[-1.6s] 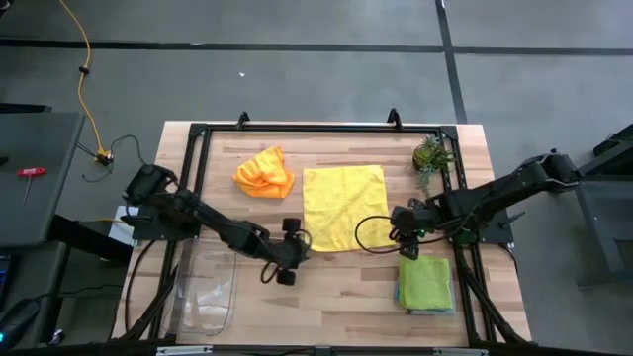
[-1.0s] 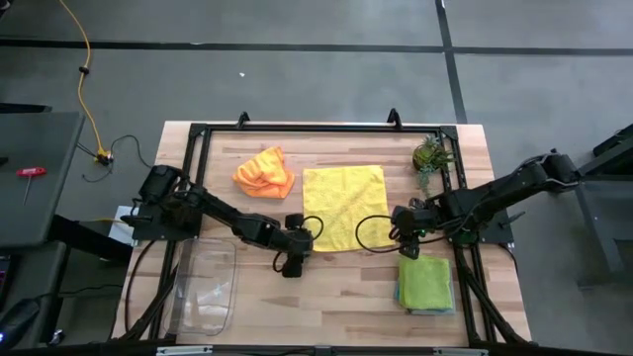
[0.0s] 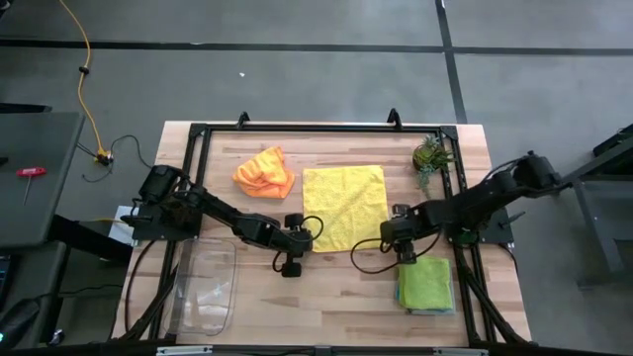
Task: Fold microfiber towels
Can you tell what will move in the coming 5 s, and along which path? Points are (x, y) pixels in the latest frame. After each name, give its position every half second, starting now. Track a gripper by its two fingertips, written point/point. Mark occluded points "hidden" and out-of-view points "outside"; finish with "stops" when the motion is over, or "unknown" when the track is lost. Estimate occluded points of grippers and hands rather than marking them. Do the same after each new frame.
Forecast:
yellow microfiber towel: (346, 208) (348, 208) (349, 209) (351, 210) (351, 205) (352, 201) (352, 199) (352, 196) stops
robot's left gripper: (309, 249)/(309, 249) (309, 249)/(309, 249) (306, 247)/(306, 247) (309, 227)/(309, 227) (310, 195)/(310, 195) (316, 189)/(316, 189) (318, 181)/(318, 181) (315, 174)/(315, 174) (316, 170)/(316, 171) (316, 171)/(316, 171) (314, 166)/(315, 168)
robot's right gripper: (394, 245)/(393, 234) (394, 245)/(393, 238) (395, 244)/(396, 244) (393, 244)/(393, 244) (391, 222)/(391, 222) (394, 212)/(394, 212) (397, 206)/(397, 206) (398, 197)/(398, 197) (398, 196)/(399, 196) (396, 192)/(404, 191) (395, 192)/(403, 191)

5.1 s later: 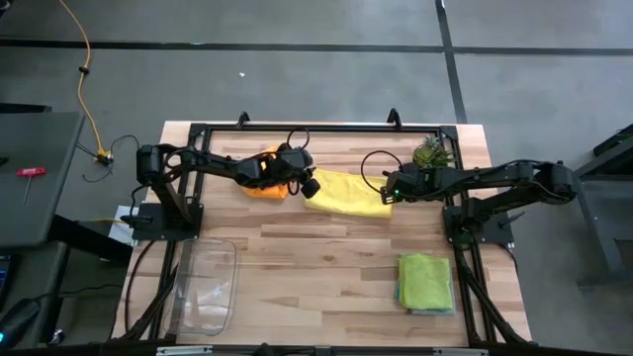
yellow microfiber towel: (349, 194) (349, 194) (349, 194) (352, 194) (365, 196) (377, 198) (371, 197) (363, 197) stops
robot's left gripper: (312, 163)/(315, 167) (301, 155)/(307, 165) (288, 157)/(290, 169) (279, 157)/(282, 169) (277, 152)/(282, 163) (276, 150)/(281, 161) (278, 151)/(284, 162) (283, 155)/(289, 166) (289, 163)/(295, 174) stops
robot's right gripper: (395, 192)/(403, 191) (389, 194)/(399, 193) (384, 199)/(397, 200) (386, 200)/(395, 201) (405, 205)/(405, 205) (417, 196)/(417, 196) (393, 186)/(393, 186) (366, 187)/(366, 187) (352, 191)/(352, 191) (351, 194)/(351, 194) (342, 185)/(349, 188)

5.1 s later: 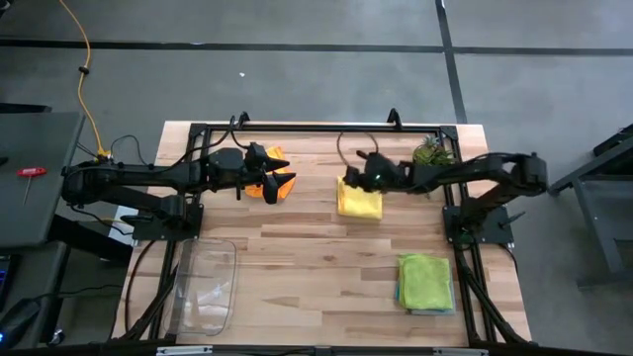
yellow microfiber towel: (360, 197) (360, 197) (360, 197) (362, 198) (362, 231) (387, 253) (411, 275) (423, 281) stops
robot's right gripper: (343, 180)/(351, 182) (379, 192)/(390, 192) (374, 202)/(385, 203) (375, 205)/(381, 205) (376, 229)/(376, 229) (397, 267)/(397, 267) (424, 276)/(424, 276) (447, 279)/(447, 279) (442, 283)/(442, 283) (442, 285)/(455, 282) (408, 259)/(421, 253)

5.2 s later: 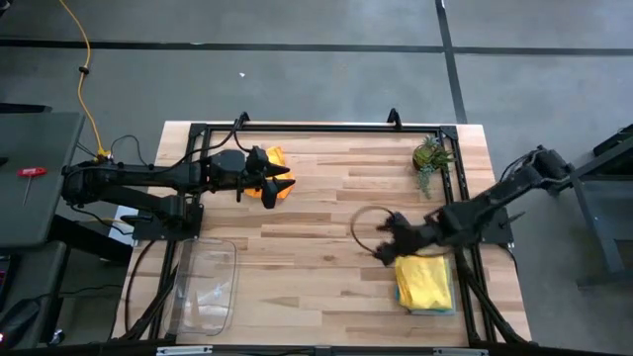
robot's left gripper: (290, 171)/(295, 181) (296, 174)/(298, 187) (280, 163)/(279, 179) (281, 165)/(280, 181) (280, 154)/(282, 168) (269, 176)/(277, 185) (273, 154)/(274, 154) (268, 177)/(268, 177) (304, 220)/(304, 220) (277, 161)/(277, 161) (268, 183)/(268, 183)
robot's right gripper: (375, 255)/(384, 250) (332, 200)/(337, 193) (322, 187)/(322, 170) (322, 186)/(323, 168) (322, 186)/(323, 169) stops

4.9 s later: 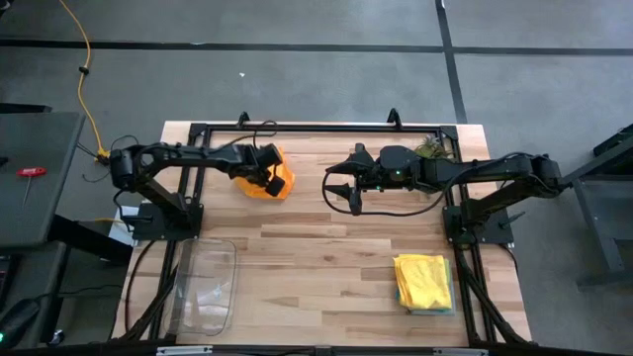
orange microfiber towel: (265, 175) (271, 178) (270, 176) (269, 179) (286, 208) (303, 236) stops
robot's left gripper: (264, 178)/(264, 178) (284, 216)/(284, 216) (281, 182)/(281, 182) (269, 170)/(269, 170) (286, 210)/(286, 210) (305, 233)/(305, 233) (295, 183)/(295, 183) (289, 176)/(289, 176) stops
robot's right gripper: (324, 186)/(326, 172) (324, 186)/(326, 172) (324, 187)/(327, 172) (324, 187)/(327, 172) (325, 187)/(327, 173) (325, 179)/(329, 165) (338, 192)/(346, 183) (332, 214)/(341, 208) (329, 211)/(338, 208) stops

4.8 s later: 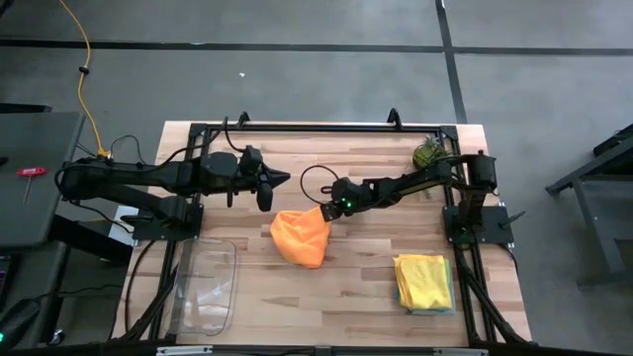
orange microfiber towel: (302, 236) (303, 232) (307, 220) (307, 217) (306, 223) stops
robot's left gripper: (290, 176)/(290, 176) (289, 177)/(289, 177) (289, 173)/(289, 173) (289, 155)/(291, 157) (319, 182)/(320, 192) (319, 195)/(316, 207) (319, 197)/(316, 209) (321, 198)/(319, 208) (321, 198)/(320, 205) (325, 206)/(324, 212) (318, 196)/(316, 202)
robot's right gripper: (328, 213)/(334, 211) (333, 206)/(333, 206) (333, 169)/(333, 169) (324, 176)/(324, 176) (321, 196)/(321, 196) stops

